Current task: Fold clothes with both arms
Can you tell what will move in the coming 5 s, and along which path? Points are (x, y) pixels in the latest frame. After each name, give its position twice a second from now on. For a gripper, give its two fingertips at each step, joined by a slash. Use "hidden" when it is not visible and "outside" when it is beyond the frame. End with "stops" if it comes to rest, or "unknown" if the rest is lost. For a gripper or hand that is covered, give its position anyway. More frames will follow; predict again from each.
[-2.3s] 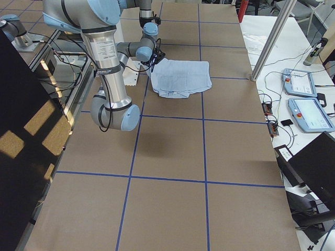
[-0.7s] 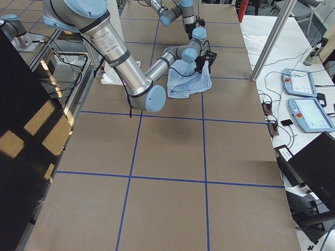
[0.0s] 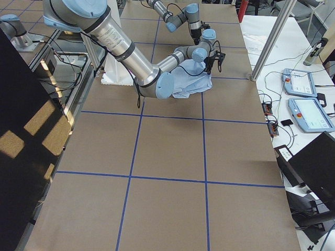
robot's left gripper: (199, 54)/(199, 54) (202, 56)/(202, 56) (203, 56)/(203, 56) (204, 48)/(208, 51) (203, 36)/(205, 39) (197, 24)/(197, 27) (194, 7)/(192, 12) outside outside outside outside
robot's right gripper: (209, 74)/(209, 74) (210, 77)/(210, 77) (210, 76)/(210, 76) (214, 71)/(211, 78) (213, 71)/(211, 80) (212, 89)/(215, 99) (211, 118)/(217, 129) (204, 142)/(208, 158) (197, 153)/(200, 169) (195, 158)/(196, 175) (194, 161)/(192, 179)

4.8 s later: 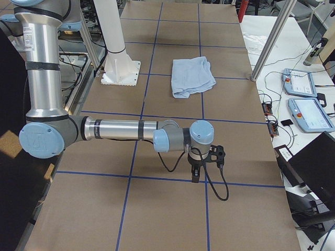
robot's right gripper: (195, 161)/(195, 179) (191, 161)/(188, 180) (182, 159)/(178, 178) (184, 157)/(181, 176) (184, 157)/(181, 175) (184, 157)/(181, 175) (185, 156)/(182, 175) (184, 156)/(182, 175) (183, 156)/(181, 175) (179, 155)/(178, 174) (178, 154)/(177, 173)

